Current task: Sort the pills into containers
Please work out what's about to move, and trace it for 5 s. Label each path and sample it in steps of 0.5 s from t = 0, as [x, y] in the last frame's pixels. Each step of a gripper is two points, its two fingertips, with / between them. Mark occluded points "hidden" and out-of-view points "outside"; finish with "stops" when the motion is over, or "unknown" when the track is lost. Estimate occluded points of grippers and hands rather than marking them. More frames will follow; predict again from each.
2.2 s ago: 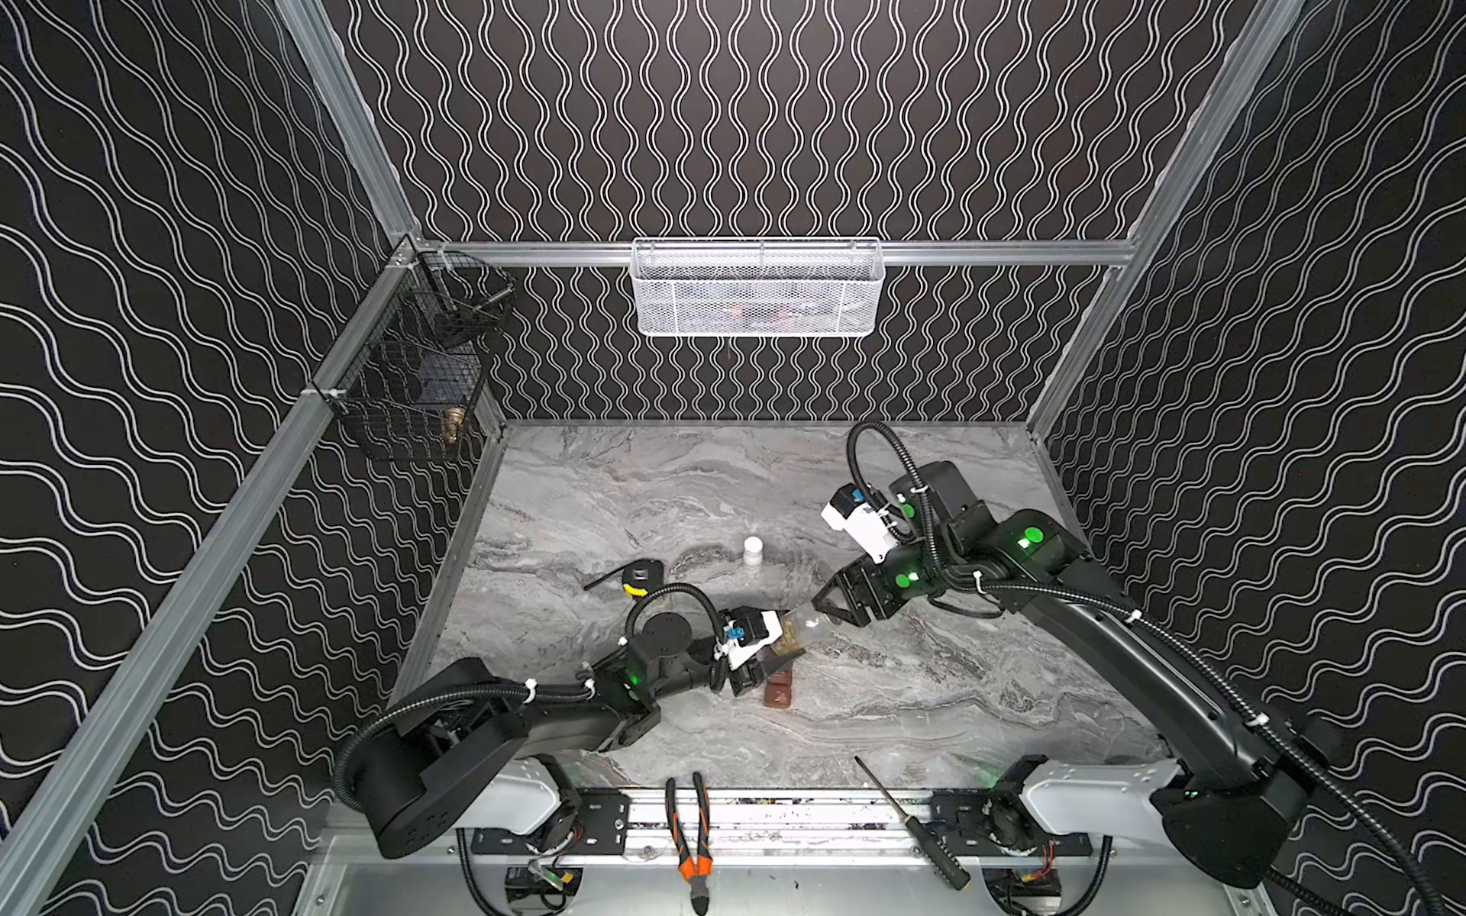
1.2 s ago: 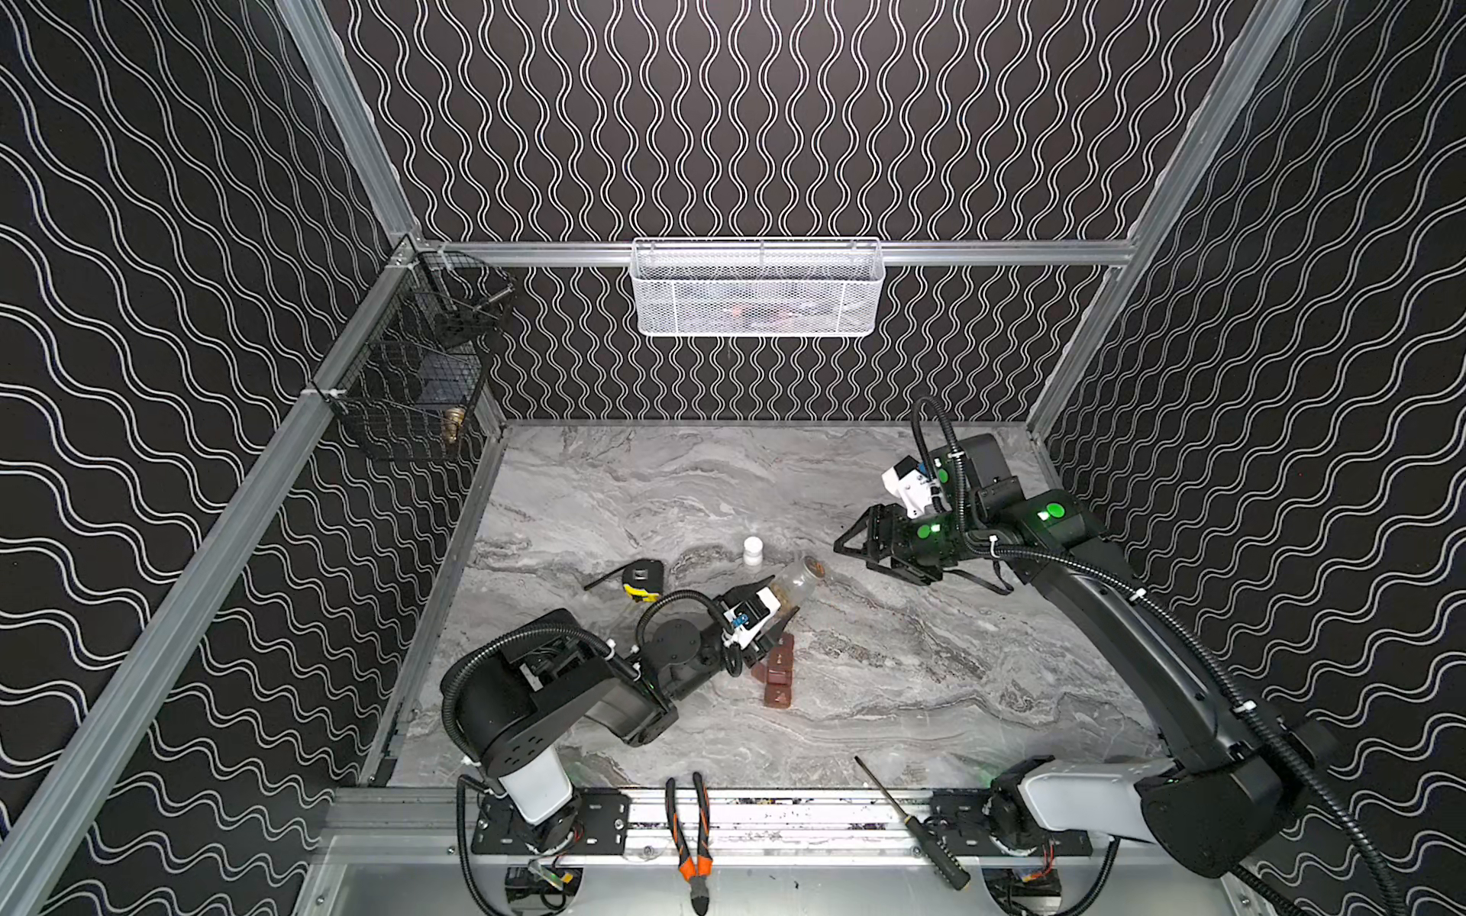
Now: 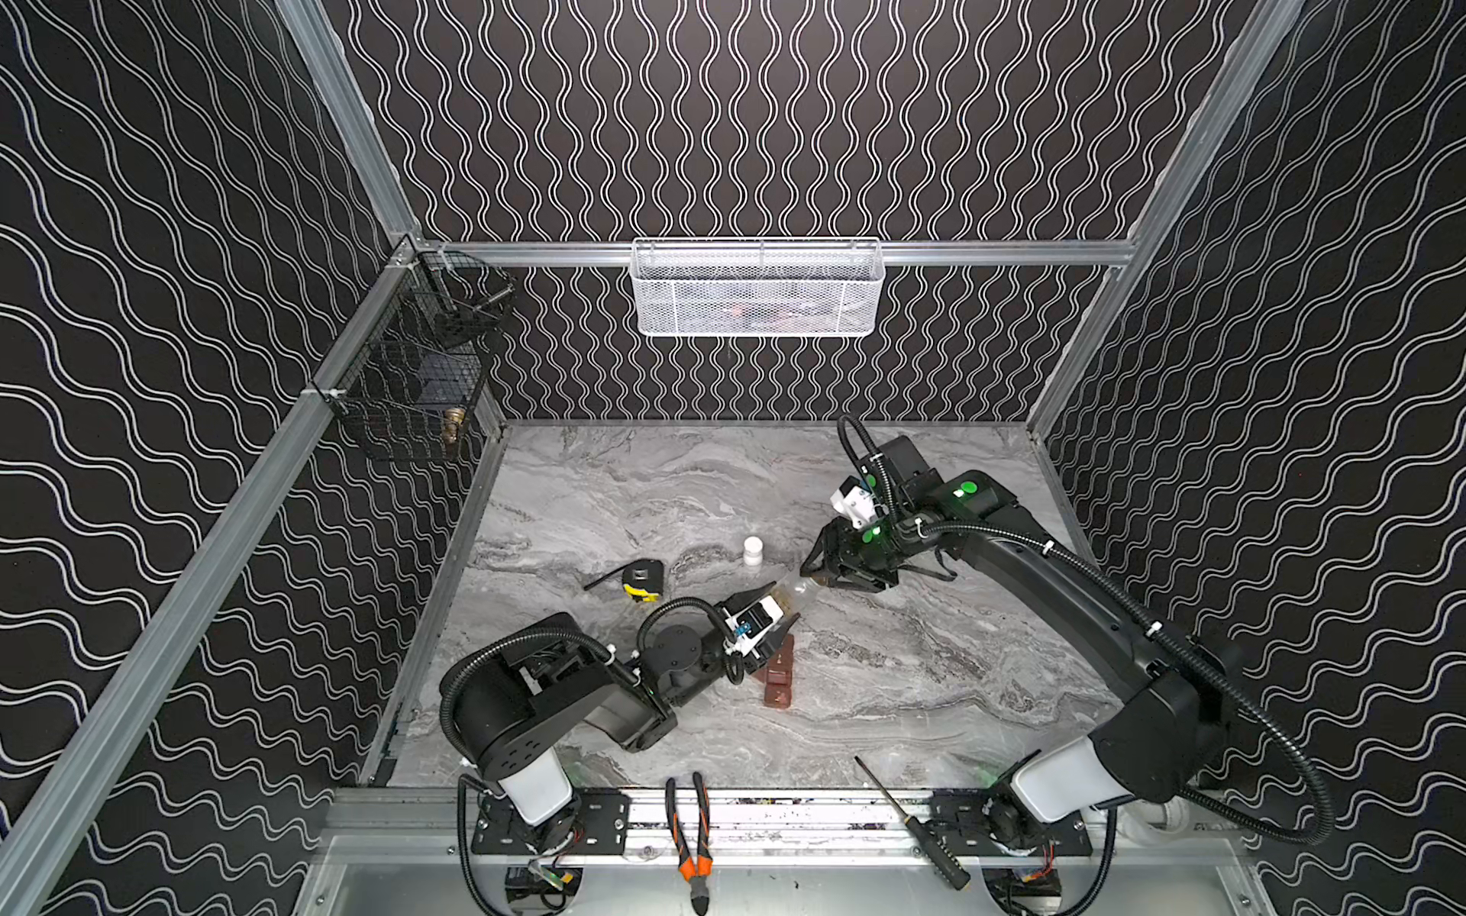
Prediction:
clear pill bottle: [786, 595] [784, 601] [787, 621] [792, 632] [794, 633] [792, 613] [789, 590] [793, 598] [796, 608] [800, 619] [801, 629]
gold bottle cap: [813, 572] hidden [816, 614] [821, 625] [825, 623] [823, 599] [819, 572] [823, 580] [827, 592] [831, 604] [832, 616]
left gripper: [774, 582]/[799, 614] [772, 585]/[797, 618] [781, 601]/[803, 640] [785, 614]/[804, 655] [787, 616]/[806, 657] [781, 597]/[801, 639] [773, 573]/[796, 615] [780, 577]/[803, 620] [787, 589]/[808, 630] [793, 600]/[813, 640] [797, 611]/[815, 650]
right gripper: [799, 570]/[822, 582] [796, 578]/[815, 587] [804, 605]/[819, 614] [815, 613]/[816, 632] [816, 609]/[826, 627] [816, 582]/[840, 599] [815, 553]/[848, 571] [806, 568]/[833, 584] [815, 581]/[830, 598] [824, 594]/[827, 612] [830, 605]/[822, 624]

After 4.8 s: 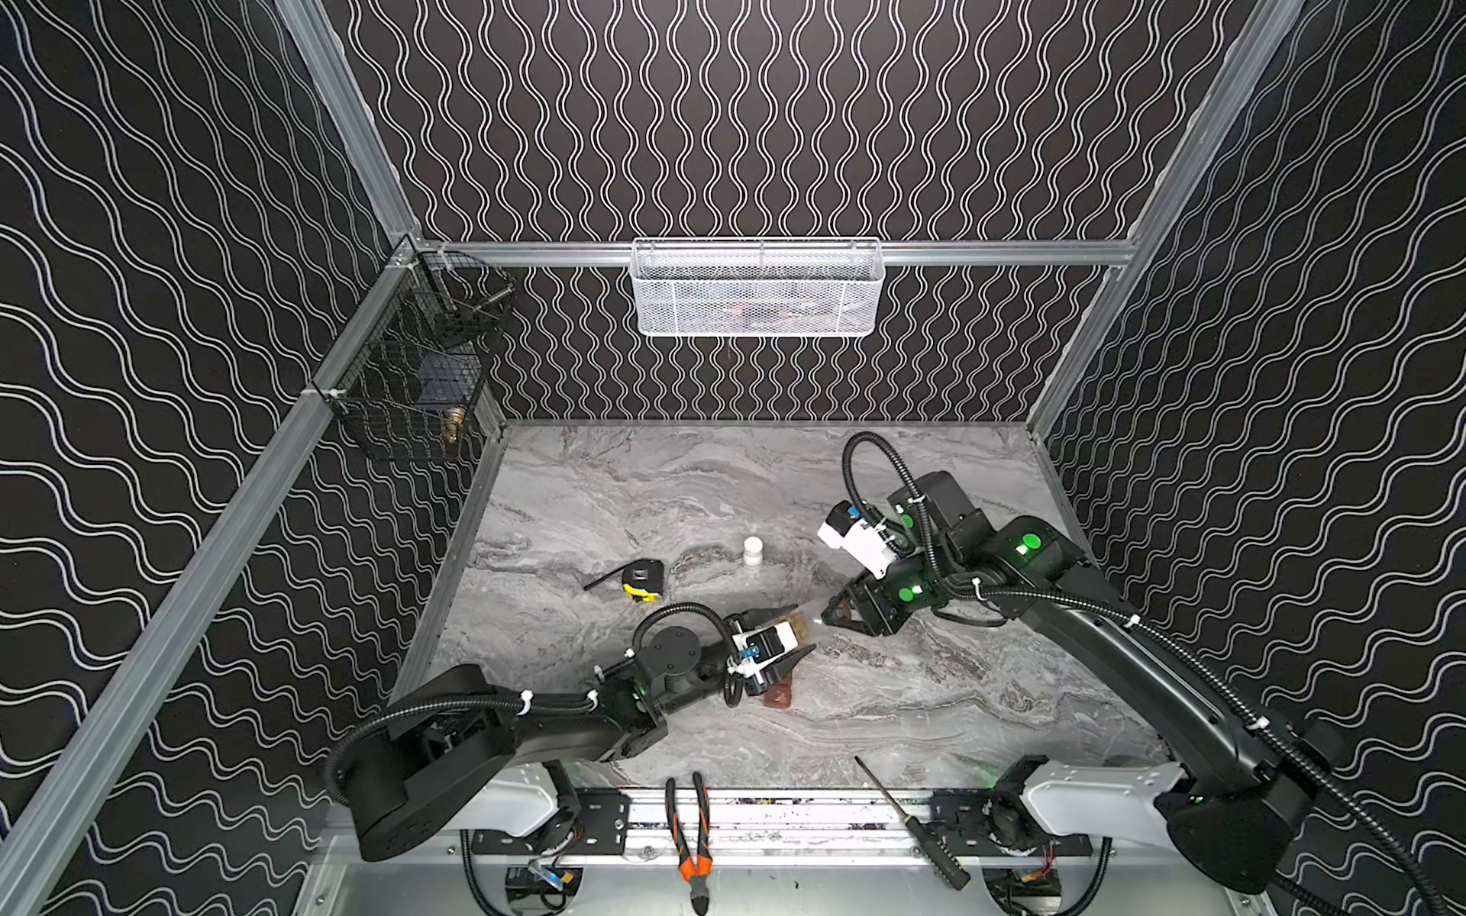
left gripper: [797, 607]/[816, 646] [797, 616]/[813, 657] [794, 606]/[812, 647] [788, 585]/[808, 627] [786, 577]/[808, 624] [788, 577]/[809, 627] [786, 580]/[806, 630] [779, 595]/[798, 642] [782, 603]/[801, 648] stops
right gripper: [829, 602]/[825, 621] [832, 609]/[818, 630] [839, 562]/[854, 588] [837, 543]/[873, 566] [825, 560]/[858, 586] [818, 574]/[842, 598] [818, 584]/[837, 601] [812, 604]/[824, 618] [826, 603]/[821, 630] stops

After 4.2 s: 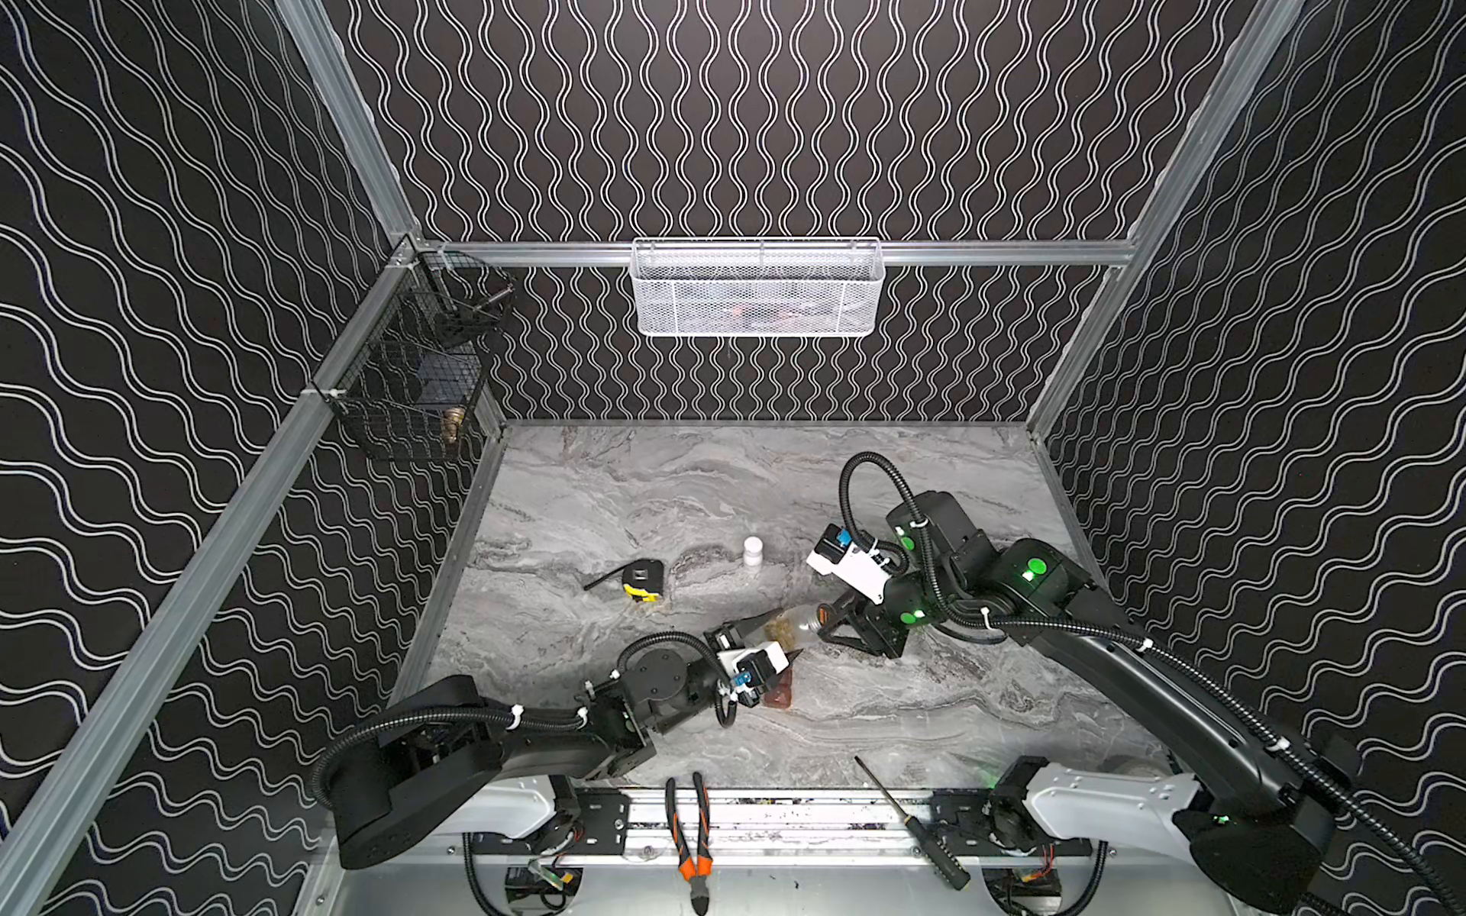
right gripper: [832, 602]/[820, 634] [833, 601]/[820, 638] [835, 601]/[820, 641] [834, 592]/[830, 632] [825, 566]/[859, 591] [818, 575]/[832, 591] [810, 579]/[826, 594] [809, 582]/[825, 595] [811, 588]/[827, 601] [817, 595]/[828, 611] [828, 601]/[826, 625]

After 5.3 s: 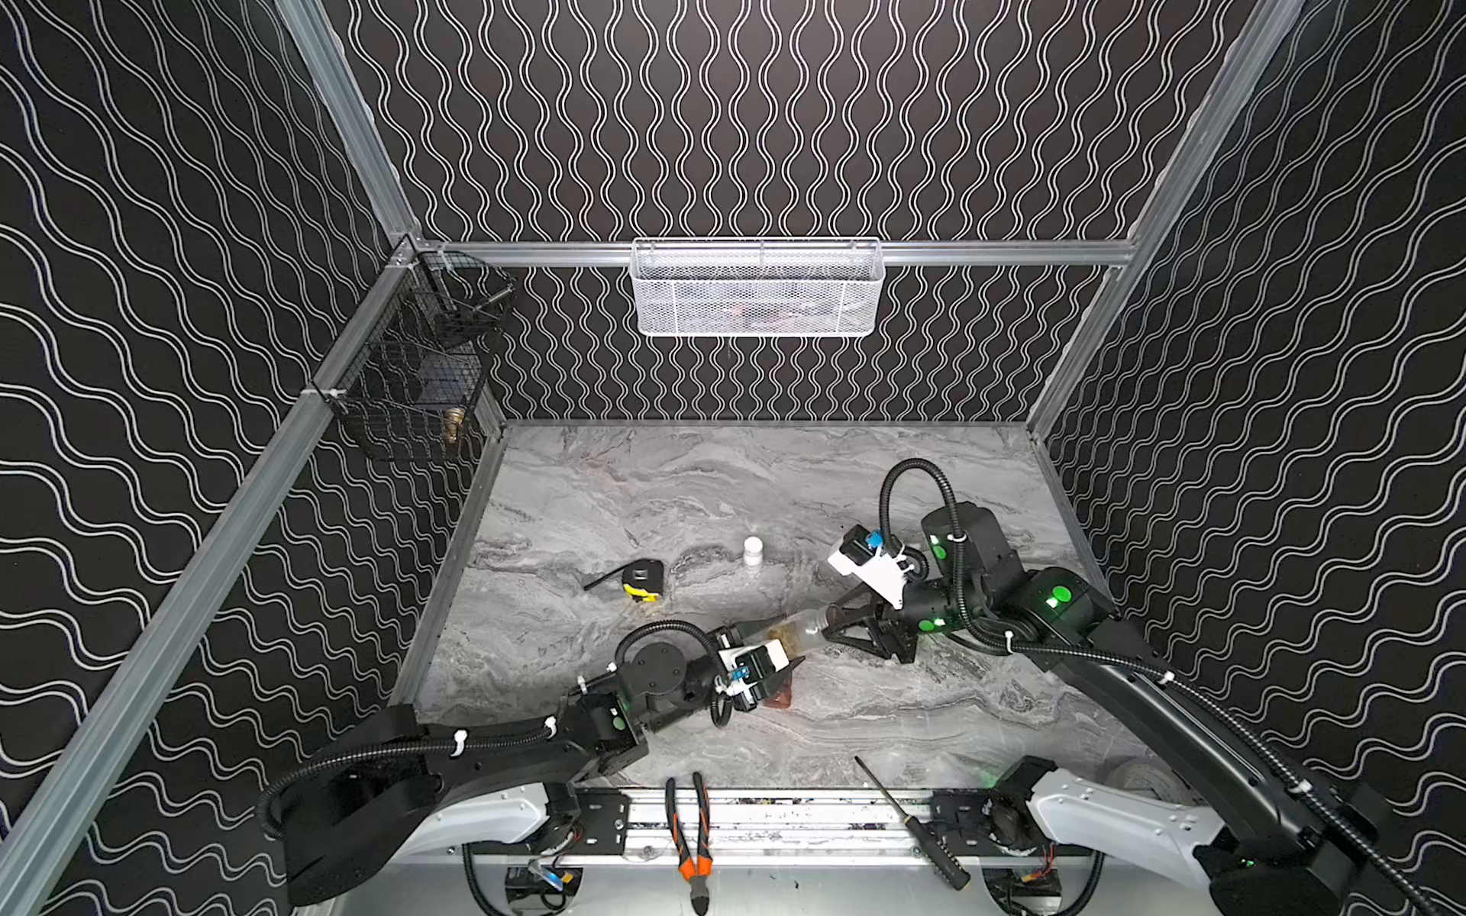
clear pill bottle: [799, 630] [785, 627] [770, 625] [757, 624] [753, 628] [753, 633] [759, 647] [765, 661] [769, 670] hidden hidden
gold bottle cap: [834, 618] [847, 598] [861, 577] hidden hidden hidden hidden [896, 655] stops
left gripper: [786, 614]/[806, 657] [773, 607]/[798, 648] [761, 600]/[790, 639] [745, 604]/[777, 639] [740, 610]/[777, 639] [741, 615]/[777, 642] [748, 632]/[781, 656] [755, 648]/[784, 670] [760, 660]/[786, 679] stops
right gripper: [834, 605]/[825, 634] [847, 585]/[835, 609] [861, 566]/[845, 584] [873, 603]/[864, 623] [885, 636]/[876, 655] [884, 641]/[877, 661] [861, 628]/[863, 646] [838, 614]/[849, 631] [828, 618]/[841, 634] [825, 626]/[841, 640] [826, 631]/[841, 644]

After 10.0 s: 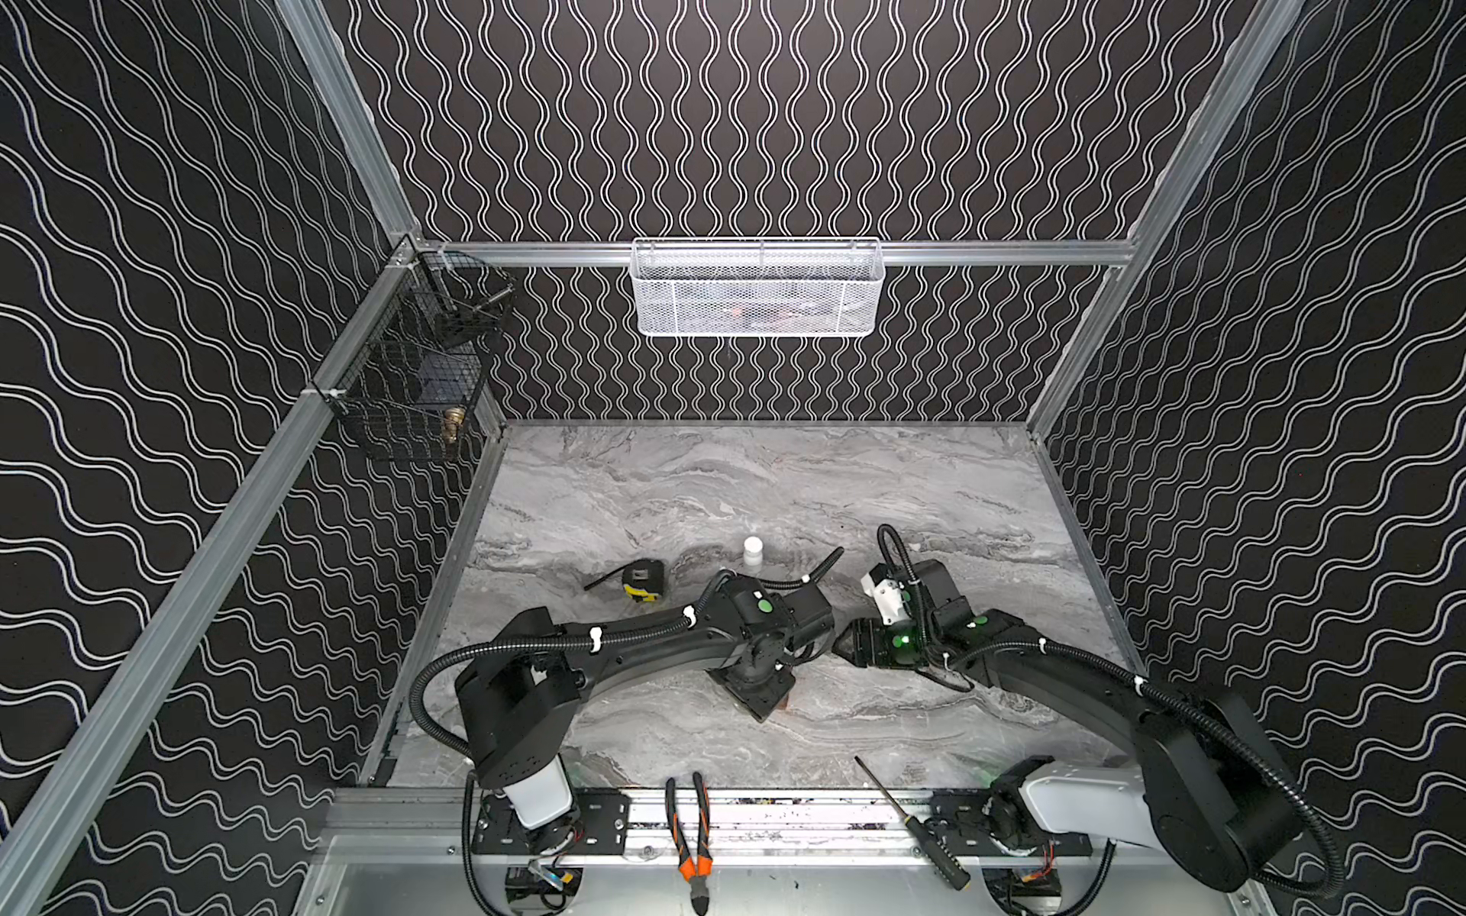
clear pill bottle: hidden hidden hidden hidden hidden hidden hidden hidden [753, 667] [769, 648] [811, 639]
left gripper: [749, 650]/[781, 678] [749, 650]/[781, 678] [749, 653]/[781, 680] [747, 655]/[779, 683] [747, 660]/[778, 685] [746, 662]/[776, 687] [744, 664]/[774, 688] [744, 660]/[772, 682] [742, 649]/[773, 671] [751, 633]/[786, 661] [797, 618]/[825, 657]
right gripper: [832, 646]/[845, 657] [832, 646]/[845, 657] [832, 646]/[845, 657] [832, 646]/[845, 657] [832, 643]/[845, 655] [832, 643]/[845, 654] [832, 637]/[845, 649] [833, 627]/[847, 641] [842, 612]/[857, 628] [854, 594]/[869, 611] [871, 589]/[884, 607]

